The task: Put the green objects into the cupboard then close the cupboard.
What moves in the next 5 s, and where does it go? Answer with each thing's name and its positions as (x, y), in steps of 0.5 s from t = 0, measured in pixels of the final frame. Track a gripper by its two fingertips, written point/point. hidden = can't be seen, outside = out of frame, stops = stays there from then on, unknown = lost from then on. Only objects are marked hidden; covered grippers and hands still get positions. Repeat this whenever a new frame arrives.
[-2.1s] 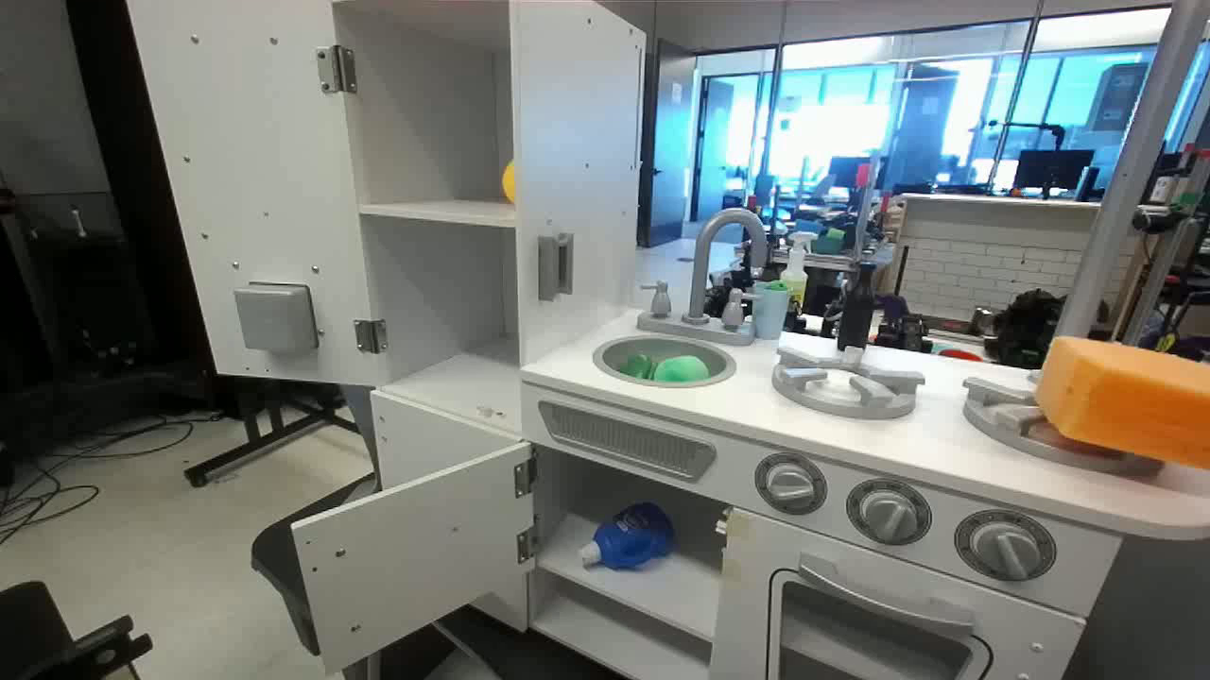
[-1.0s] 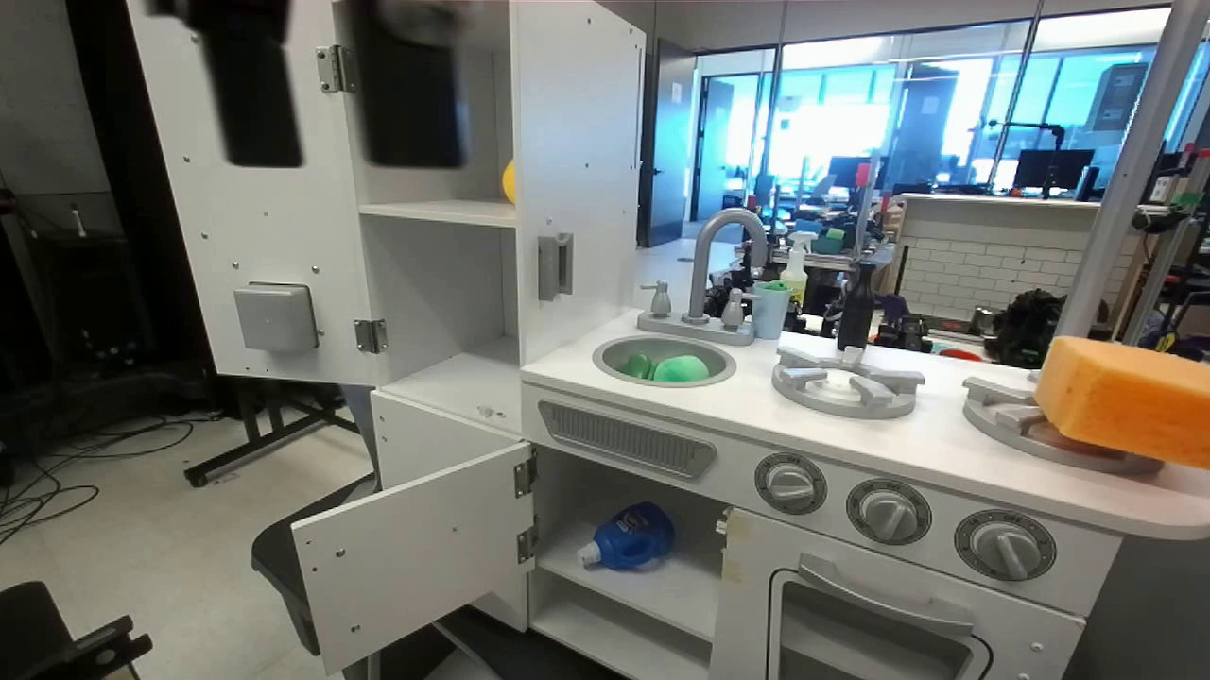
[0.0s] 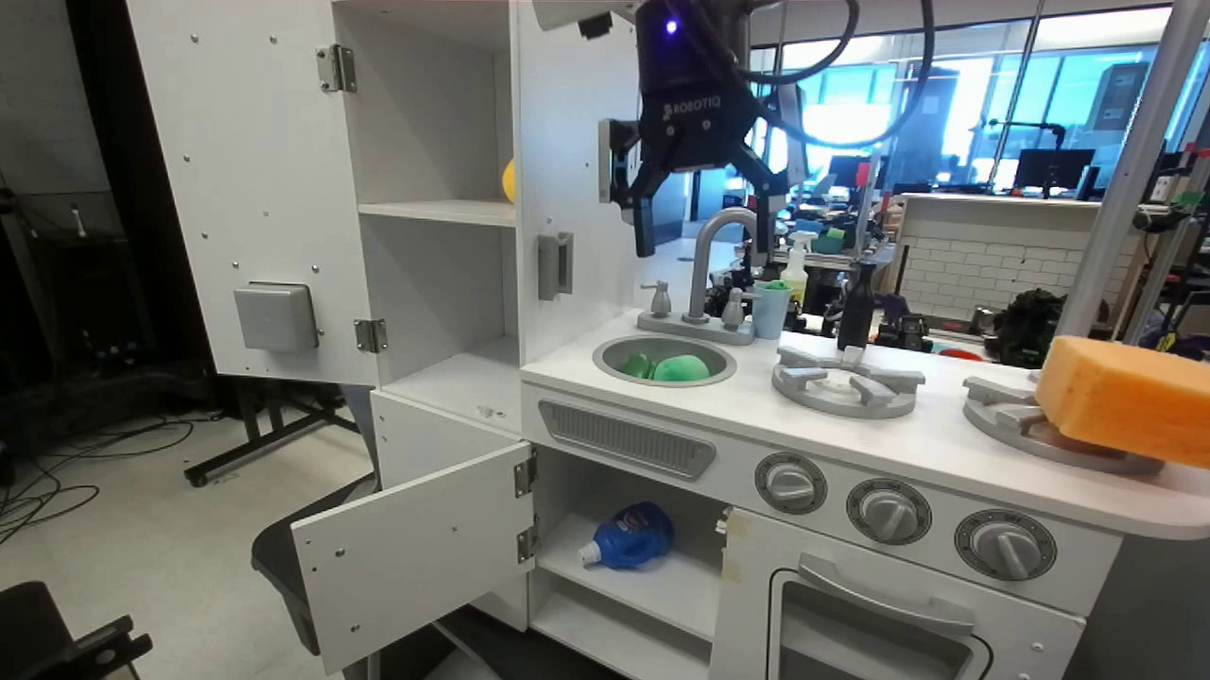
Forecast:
light green plush fruit: (681, 372) (681, 372) (681, 372) (681, 372) (681, 372) (681, 372) (679, 372) (676, 373) (673, 375) (681, 360) (695, 291)
gripper: (764, 248)/(653, 255) (747, 325)/(658, 326) (733, 361)/(652, 362) (746, 351)/(666, 357) (742, 348)/(667, 357) (736, 376)/(670, 388) (696, 339)/(637, 353) (692, 369)/(636, 384) (691, 388)/(646, 401) (690, 385)/(671, 391) (720, 313)/(705, 317)

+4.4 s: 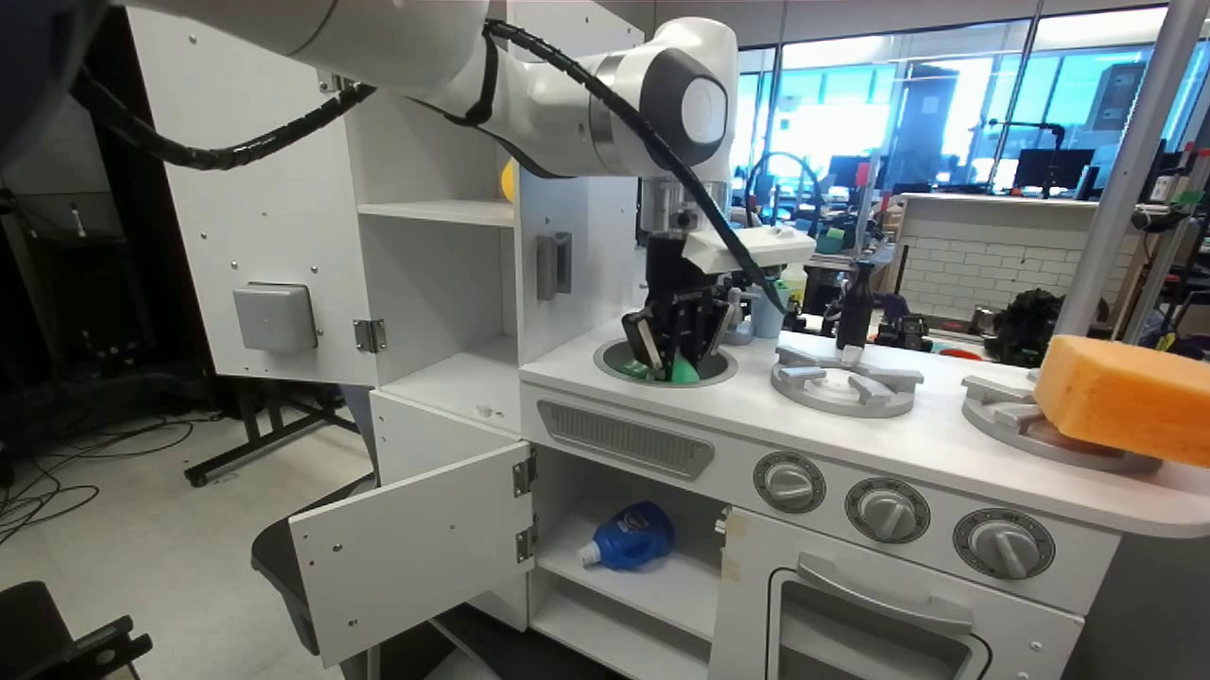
light green plush fruit: (679, 374) (692, 305) (698, 238) (662, 186) (657, 147) (642, 59) (628, 2) hidden hidden hidden hidden
dark green toy bell pepper: (639, 374) (656, 377) (671, 380) stops
gripper: (687, 391)/(665, 397) (716, 331)/(701, 336) (711, 245)/(696, 247) (661, 192)/(649, 195) (672, 158)/(660, 161) (654, 64)/(641, 69) outside outside outside outside outside

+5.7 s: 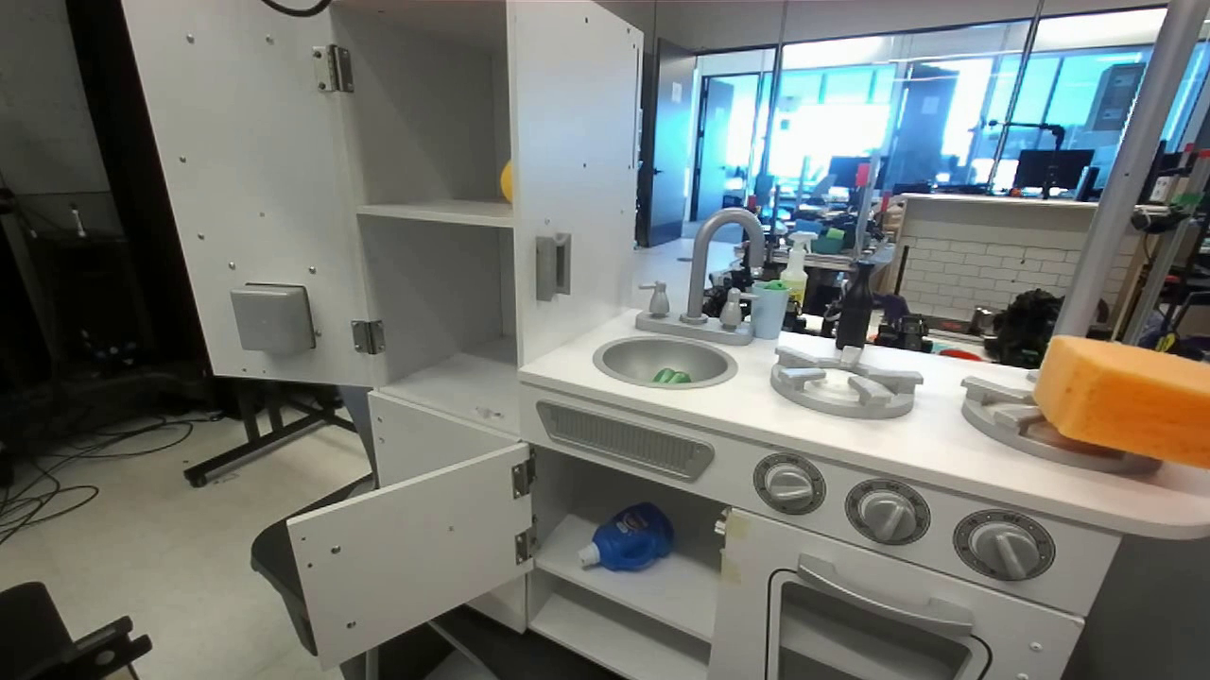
light green plush fruit: hidden hidden hidden (72, 294) (211, 195) (350, 95) (397, 72) (422, 156) (445, 168) (467, 174) (475, 181)
gripper: outside (125, 87)/(76, 72) (135, 220)/(89, 226) (113, 297)/(63, 317) (266, 121)/(235, 138) (386, 84)/(367, 99) (418, 69)/(403, 86) (433, 152)/(422, 167) (470, 172)/(460, 186) (483, 158)/(457, 192) (452, 146)/(406, 198)

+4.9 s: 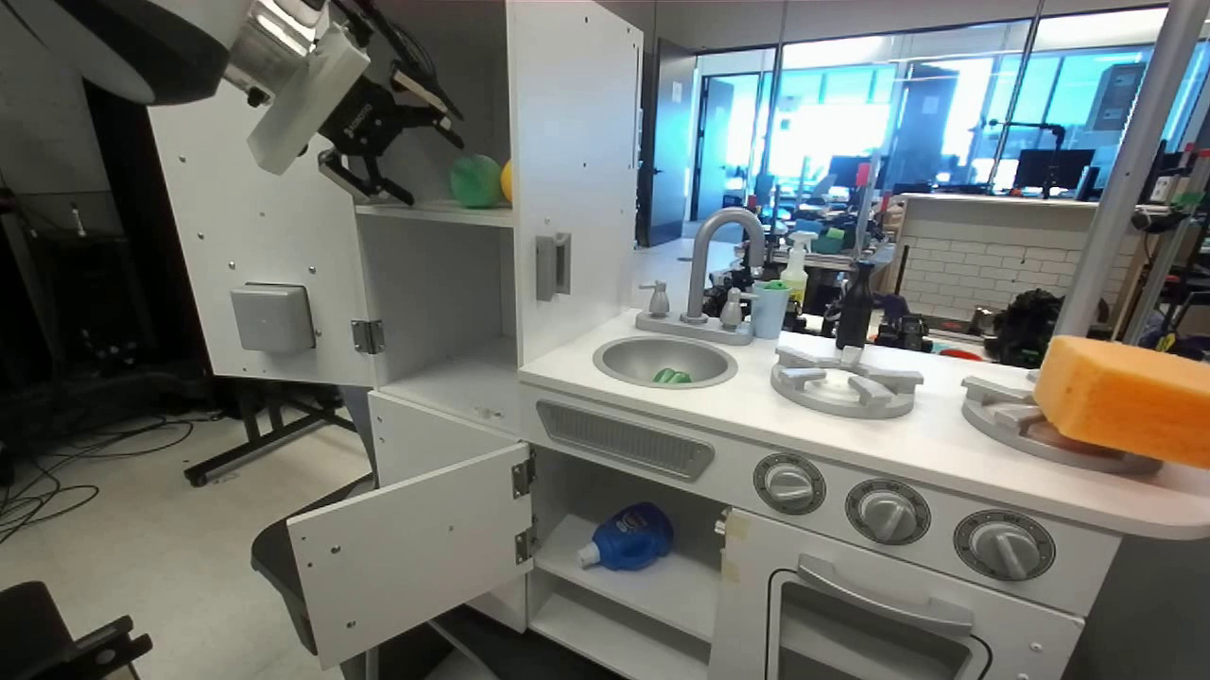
gripper: (459, 146)/(414, 198) (394, 149)/(330, 203) (401, 65)/(299, 130) outside/(530, 27) (787, 133)/(658, 157) (738, 195)/(645, 207) (780, 207)/(716, 225) (724, 273)/(691, 296) (705, 309)/(684, 336) (704, 350)/(688, 381) (694, 363)/(679, 395)

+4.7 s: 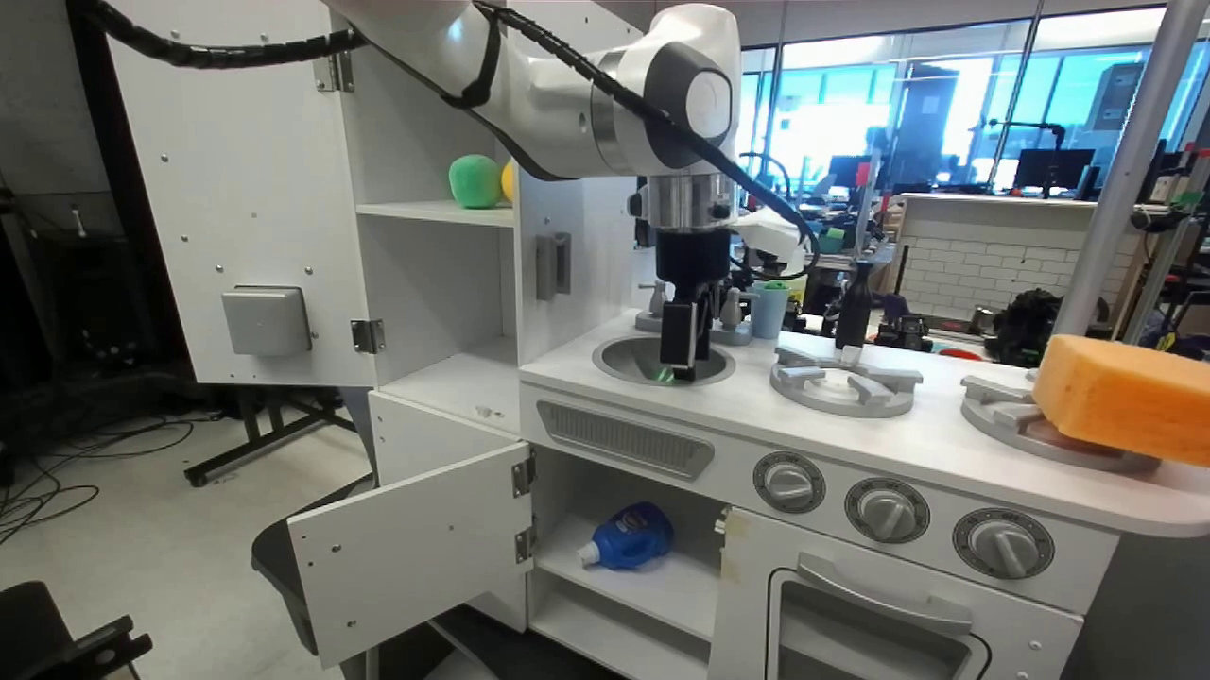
dark green toy bell pepper: (671, 380) (671, 380) (671, 380) (670, 380) (669, 380) (675, 312) (682, 234) (662, 170) (635, 143) (551, 156) (403, 204)
gripper: (700, 360)/(685, 392) (679, 363)/(659, 392) (681, 360)/(650, 386) (682, 375)/(646, 400) (678, 385)/(653, 402) (688, 361)/(660, 376) (713, 242)/(680, 249) (690, 157)/(656, 152) (651, 137)/(619, 128) (589, 136)/(558, 126) (453, 179)/(406, 177)

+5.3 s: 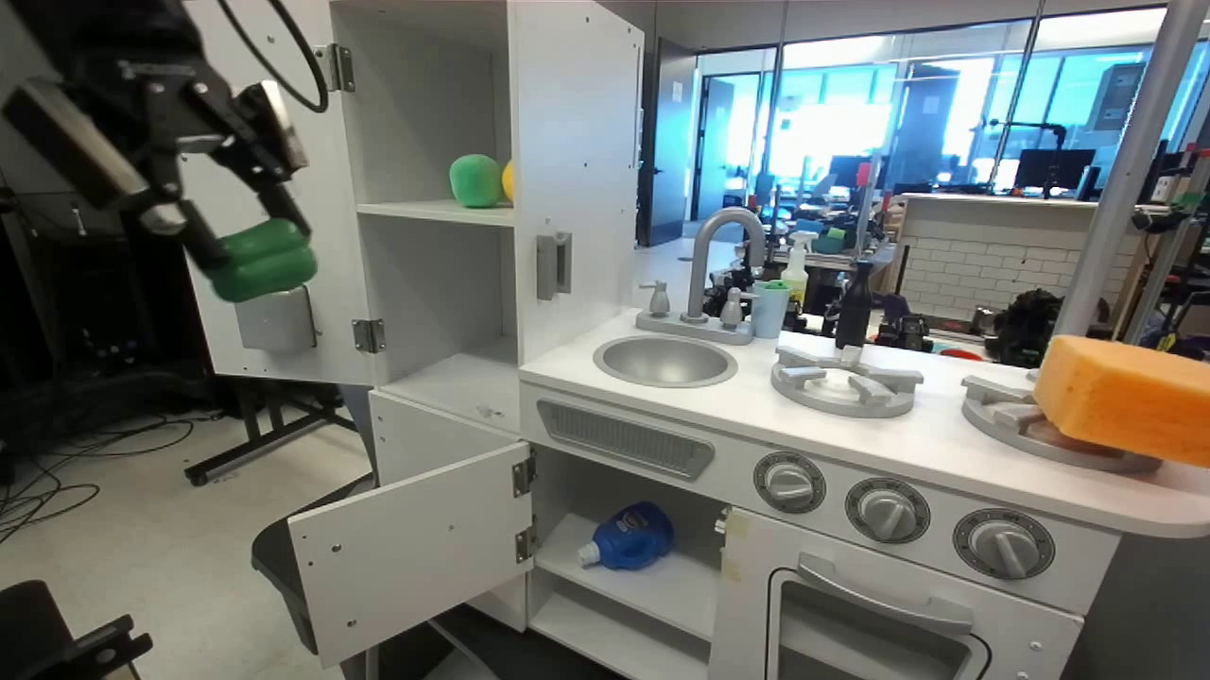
dark green toy bell pepper: (261, 261) (234, 188) (208, 115) (360, 128) (417, 156) (450, 179) stops
gripper: (306, 235)/(235, 258) (159, 205)/(75, 244) (234, 87)/(176, 133) (377, 103)/(340, 147) (429, 137)/(399, 173) (442, 137)/(400, 186) (435, 138)/(389, 188) (374, 125)/(310, 171) outside/(216, 17) outside outside

